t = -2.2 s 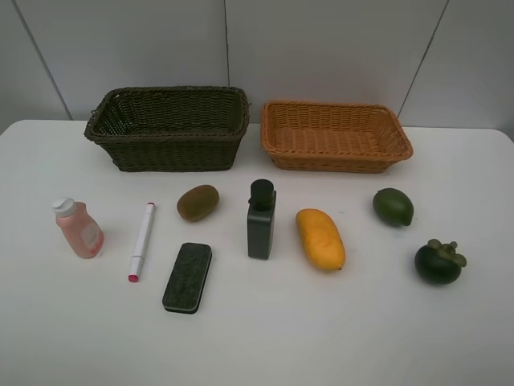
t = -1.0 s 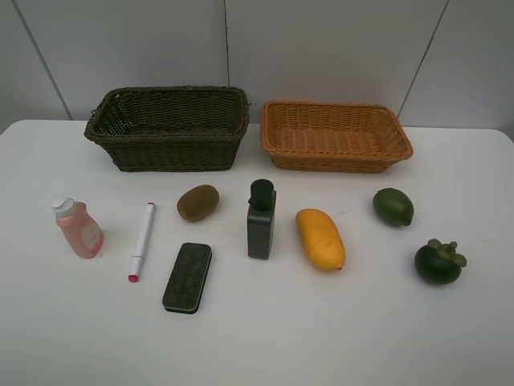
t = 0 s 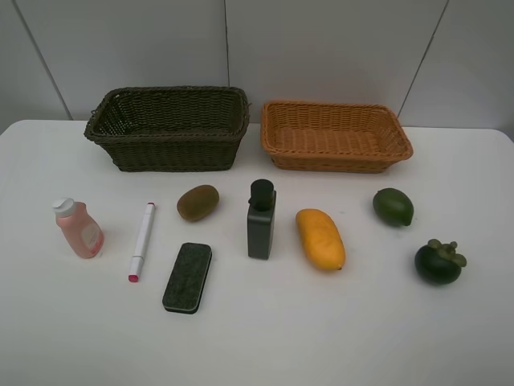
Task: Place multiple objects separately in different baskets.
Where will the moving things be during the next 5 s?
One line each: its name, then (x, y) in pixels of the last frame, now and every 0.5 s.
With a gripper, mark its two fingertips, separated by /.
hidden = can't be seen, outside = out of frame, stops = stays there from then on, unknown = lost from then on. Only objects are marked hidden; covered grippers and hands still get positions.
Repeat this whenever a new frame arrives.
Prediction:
black robot gripper: outside outside outside (479, 220)/(512, 220) (451, 231)/(511, 230) (432, 245)/(493, 244) (415, 258)/(472, 258) (407, 270)/(465, 271) (406, 270)/(465, 271) (413, 272)/(462, 272) (417, 273)/(460, 272)

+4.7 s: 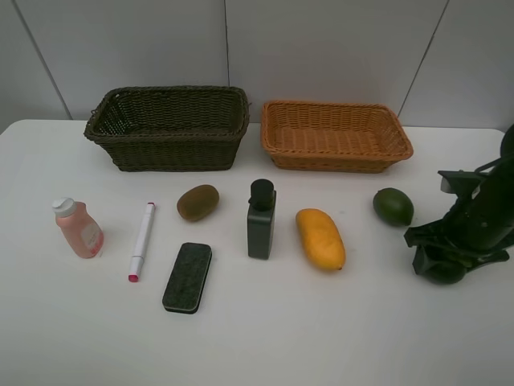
dark mangosteen: (443, 263) (444, 262) (453, 239) (447, 208) (419, 166) (392, 124) (372, 104) (372, 105) (365, 127) (350, 125) (335, 124)
black robot gripper: (417, 273)/(460, 272) (417, 273)/(461, 271) (425, 250)/(470, 249) (418, 218)/(462, 217) (395, 173)/(432, 174) (371, 129)/(401, 131) (354, 107)/(380, 110) (353, 108)/(381, 112) (351, 111)/(390, 113) (353, 107)/(395, 109) (360, 112)/(403, 105)

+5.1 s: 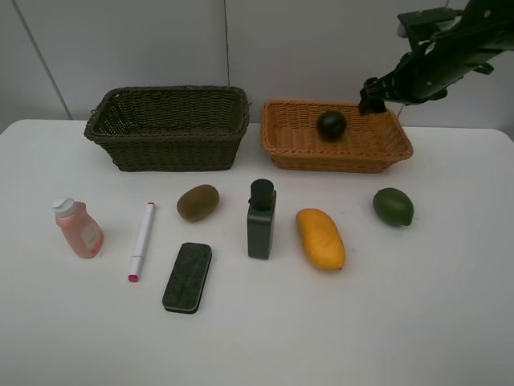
green lime: (394, 207) (394, 207) (394, 207) (394, 207) (394, 207) (393, 207) (392, 208) (391, 209) (391, 197) (389, 158) (378, 131)
black robot gripper: (362, 114)/(406, 105) (376, 158)/(415, 140) (377, 188)/(414, 169) (373, 214)/(410, 196) (370, 222)/(408, 204) (371, 221)/(407, 205) (372, 220)/(405, 205) (373, 218)/(404, 205) (373, 206)/(405, 192) (371, 164)/(403, 152) (361, 137)/(391, 127)

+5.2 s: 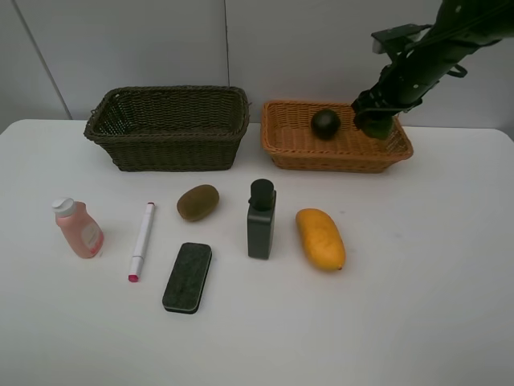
green lime: (375, 123) (367, 134) (362, 140) hidden hidden hidden hidden (373, 128) stops
black robot gripper: (358, 128)/(388, 119) (354, 128)/(388, 117) (347, 134)/(385, 122) (337, 150)/(378, 137) (326, 165)/(370, 151) (316, 188)/(362, 173) (304, 222)/(353, 206) (294, 253)/(345, 236) (294, 261)/(346, 243) (298, 259)/(338, 245) (299, 259)/(337, 245)

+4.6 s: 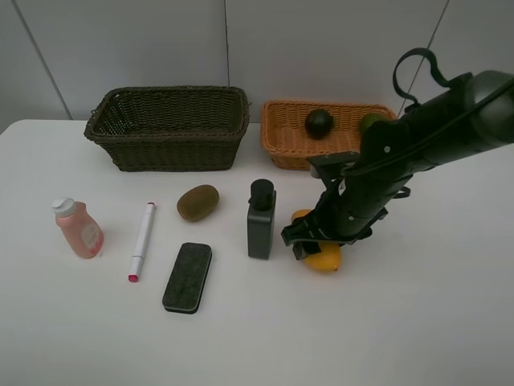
yellow mango: (316, 240) (316, 240) (317, 239) (320, 233) (339, 194) (343, 155) (347, 116) (349, 114) (350, 124) (351, 133) (352, 135)
black robot gripper: (299, 259)/(337, 245) (299, 259)/(337, 245) (299, 258)/(338, 244) (302, 252)/(341, 238) (320, 212)/(361, 199) (326, 169)/(363, 159) (332, 125)/(365, 120) (330, 117)/(365, 112) (326, 120)/(365, 115) (322, 122)/(365, 118) (320, 117)/(365, 114)

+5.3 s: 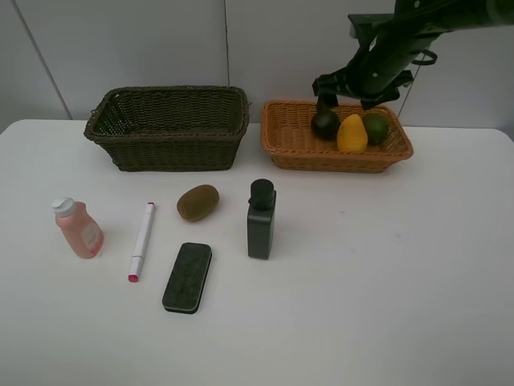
black rectangular bottle: (261, 220) (261, 220) (261, 220) (261, 220) (261, 220) (260, 220) (260, 220) (262, 218) (263, 213) (262, 175) (236, 99)
black robot gripper: (320, 112)/(365, 109) (284, 114)/(340, 111) (241, 138)/(307, 140) (226, 179)/(291, 182) (229, 210)/(291, 215) (231, 227)/(291, 230) (234, 228)/(288, 230) (247, 227)/(275, 228) (247, 222)/(277, 224) (246, 185)/(277, 186) (221, 105)/(253, 105)

